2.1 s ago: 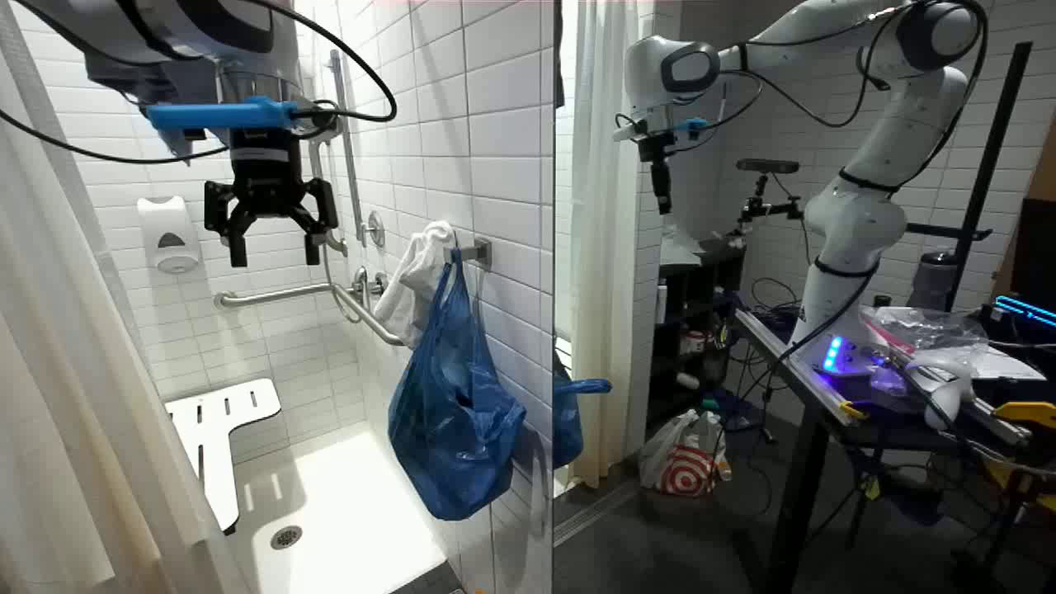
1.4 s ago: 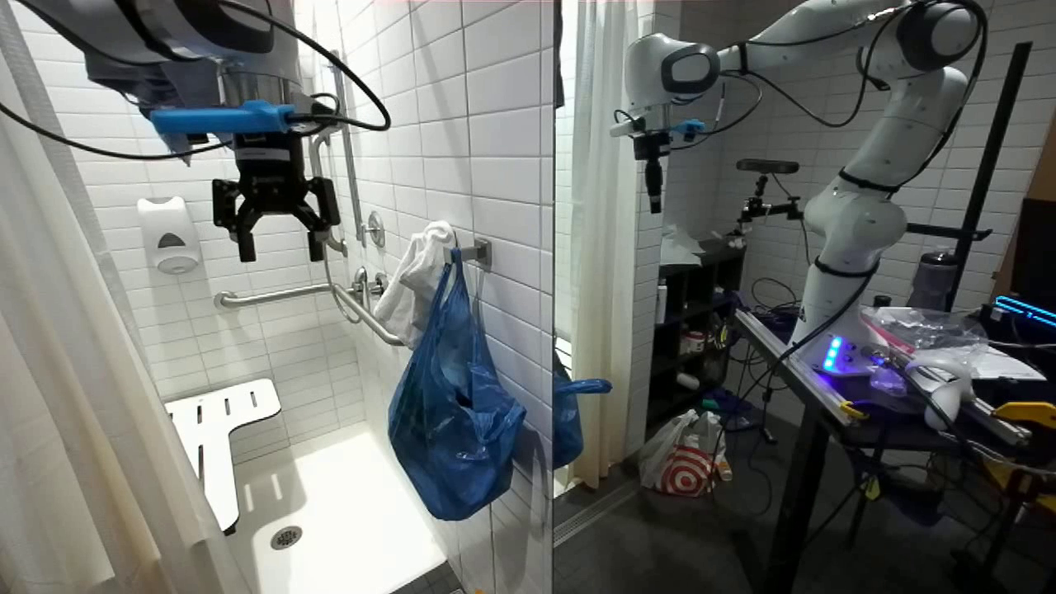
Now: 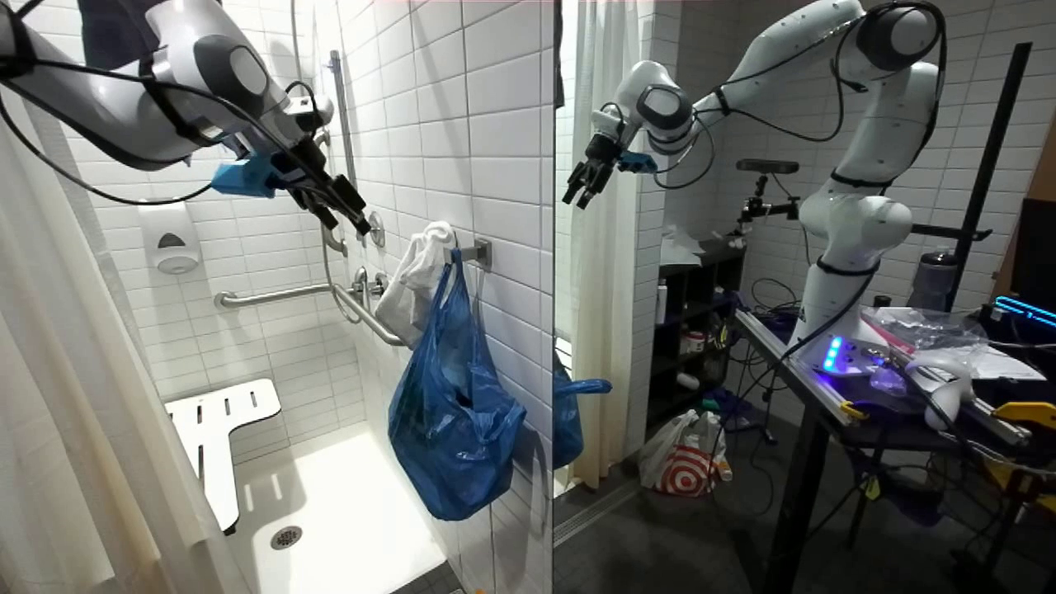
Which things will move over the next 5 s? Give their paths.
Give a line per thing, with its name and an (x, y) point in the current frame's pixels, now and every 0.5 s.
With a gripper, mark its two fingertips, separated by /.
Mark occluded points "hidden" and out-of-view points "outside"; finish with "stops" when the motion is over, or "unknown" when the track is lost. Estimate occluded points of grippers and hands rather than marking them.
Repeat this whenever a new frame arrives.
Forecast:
gripper: (367, 233)/(337, 229) (370, 236)/(345, 233) (388, 235)/(371, 233) (387, 242)/(372, 242) (389, 241)/(374, 241) (388, 242)/(373, 241) (356, 239)/(339, 238) (314, 246)/(303, 242) (303, 252)/(299, 247) (314, 259)/(315, 256) (333, 265)/(336, 263)

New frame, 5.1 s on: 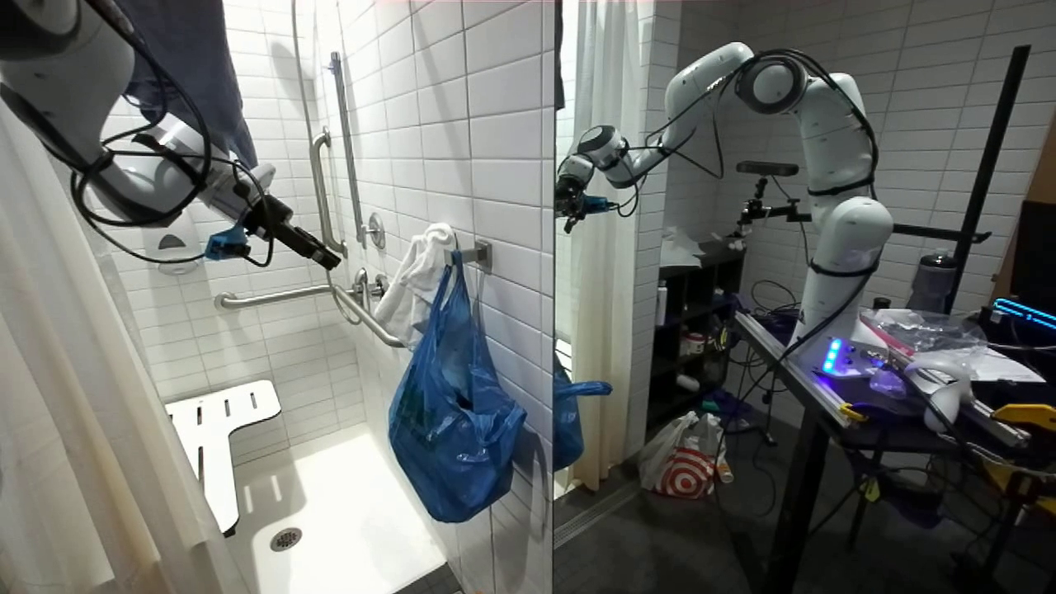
gripper: (336, 265)/(340, 262) (359, 261)/(364, 258) (365, 265)/(370, 262) (366, 266)/(370, 264) (366, 265)/(370, 263) (367, 265)/(370, 263) (371, 266)/(375, 264) (385, 276)/(390, 273) (409, 279)/(413, 273) (420, 274)/(419, 264) (425, 275)/(424, 270)

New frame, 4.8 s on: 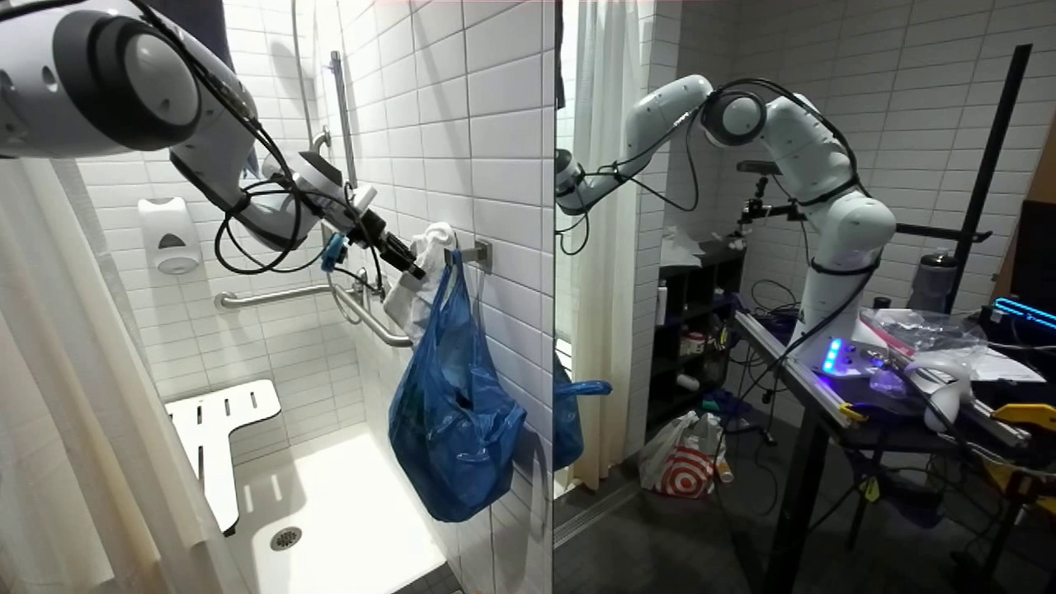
white towel: (421, 284) (424, 284) (426, 282) (417, 281) (412, 278) (416, 273) (406, 268) (390, 248) (406, 223) (433, 223) (460, 233)
gripper: (424, 274)/(422, 266) (428, 275)/(428, 274) (430, 265)/(430, 264) (416, 245)/(416, 244) (406, 234)/(405, 233) (426, 226)/(425, 224) (409, 214)/(408, 213) (388, 179)/(387, 177) (410, 151)/(410, 149) (424, 112)/(425, 109) (468, 157)/(470, 155)

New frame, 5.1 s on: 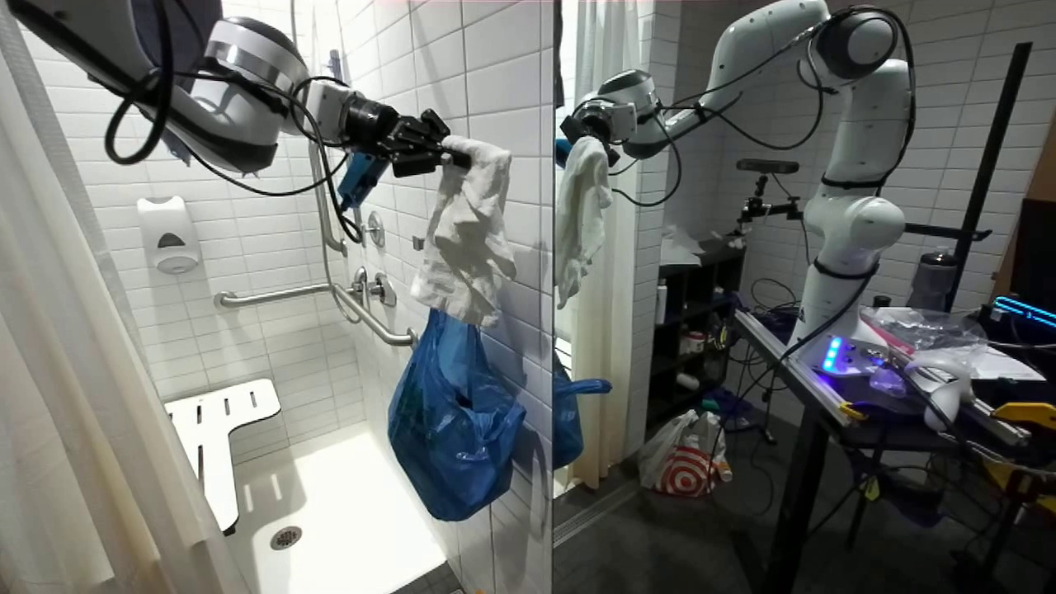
white towel: (464, 234) (469, 244) (447, 292) (458, 316) (472, 330) (487, 339) (485, 356) (476, 366) (500, 384) (526, 402) (542, 405)
gripper: (473, 161)/(474, 159) (477, 166)/(478, 164) (459, 229)/(460, 227) (468, 263)/(469, 260) (485, 264)/(486, 261) (506, 282)/(507, 280) (505, 297)/(505, 295) (493, 308)/(491, 306) (513, 338)/(512, 335) (549, 374)/(549, 371) (569, 361)/(569, 358)

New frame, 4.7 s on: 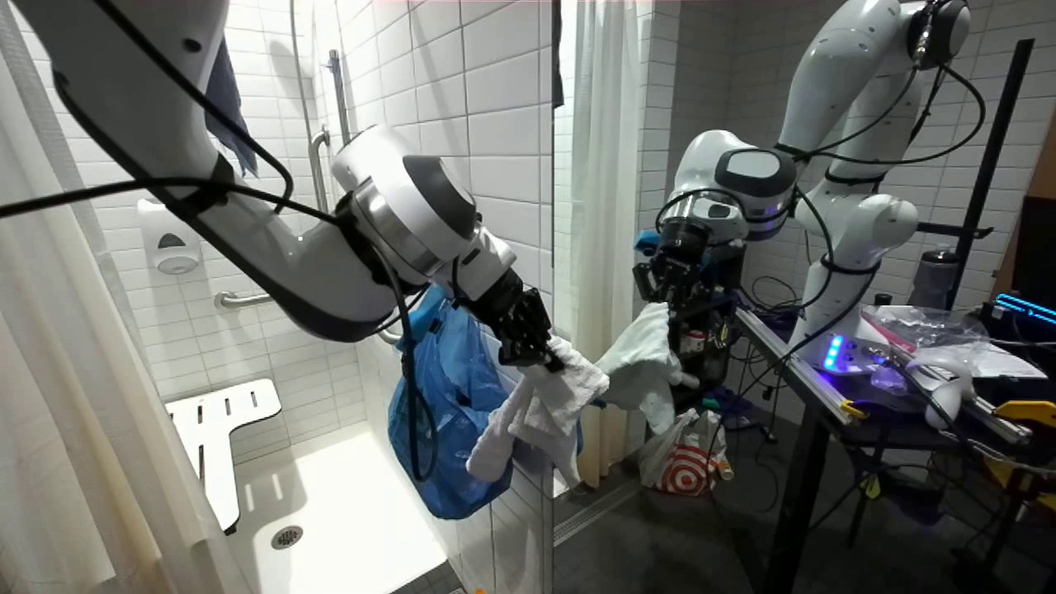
white towel: (538, 411) (545, 400) (549, 395) (549, 394) (549, 394) (551, 392) (578, 349) (606, 307) (667, 277) (603, 359) (548, 436)
gripper: (561, 369)/(561, 367) (571, 353)/(572, 350) (571, 342)/(572, 339) (571, 342)/(572, 339) (571, 342)/(572, 339) (572, 343)/(572, 340) (596, 314)/(596, 311) (617, 227)/(617, 224) (676, 175)/(676, 171) (624, 286)/(624, 282) (569, 352)/(568, 348)

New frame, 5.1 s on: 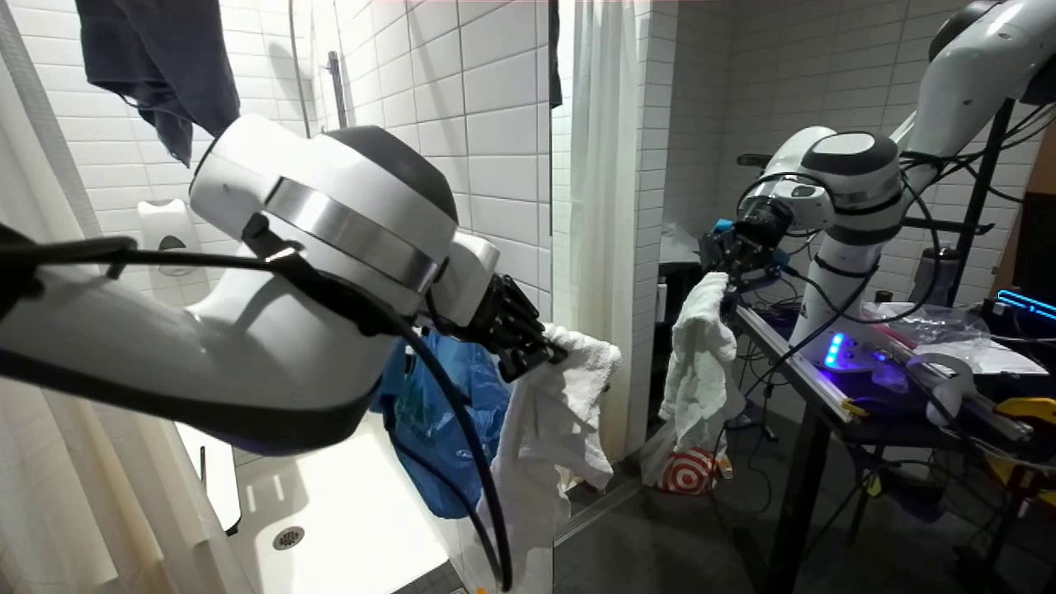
white towel: (541, 445) (557, 432) (573, 418) (589, 404) (610, 374) (637, 360) (649, 350) (652, 339) (654, 327) (666, 310) (683, 289)
gripper: (565, 357)/(563, 354) (552, 380)/(550, 377) (582, 350)/(579, 348) (605, 321)/(601, 319) (622, 293)/(618, 291) (651, 264)/(647, 263) (663, 257)/(659, 256) (673, 244)/(669, 242) (681, 230)/(678, 228) (690, 219)/(686, 217) (715, 184)/(710, 182)

